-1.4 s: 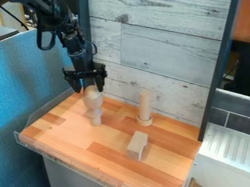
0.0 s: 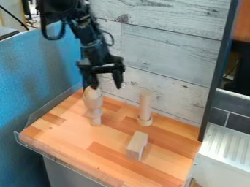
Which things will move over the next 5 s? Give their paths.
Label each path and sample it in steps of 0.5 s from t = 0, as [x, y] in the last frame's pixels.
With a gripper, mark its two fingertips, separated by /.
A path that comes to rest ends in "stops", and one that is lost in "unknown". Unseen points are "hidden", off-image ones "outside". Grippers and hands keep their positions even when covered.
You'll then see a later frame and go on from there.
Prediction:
wooden cylinder: [145, 106] [145, 106] [145, 106] [145, 106] [146, 107] [151, 105] [148, 113] [144, 107] [137, 116] [136, 121] [135, 124]
wooden ring: [145, 121] [145, 121] [145, 121] [145, 121] [145, 121] [151, 120] [149, 128] stops
black robot gripper: [95, 89]/[119, 89] [105, 101]/[129, 103] [116, 112]/[139, 117] [126, 115]/[148, 121] [136, 113]/[157, 117] [141, 109]/[156, 113] [138, 114]/[152, 117] [133, 107]/[146, 110] [125, 114]/[139, 119] [123, 120]/[137, 125] [123, 122]/[136, 128]

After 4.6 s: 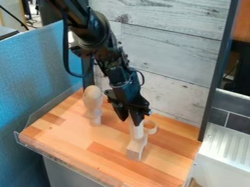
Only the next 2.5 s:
wooden cylinder: [136, 122] [135, 124] [135, 125] [135, 128] stops
black robot gripper: [123, 121]/[137, 126] [123, 123]/[136, 128] [121, 127]/[135, 133] [122, 128]/[135, 134] [122, 125]/[137, 131] [119, 119]/[140, 126]

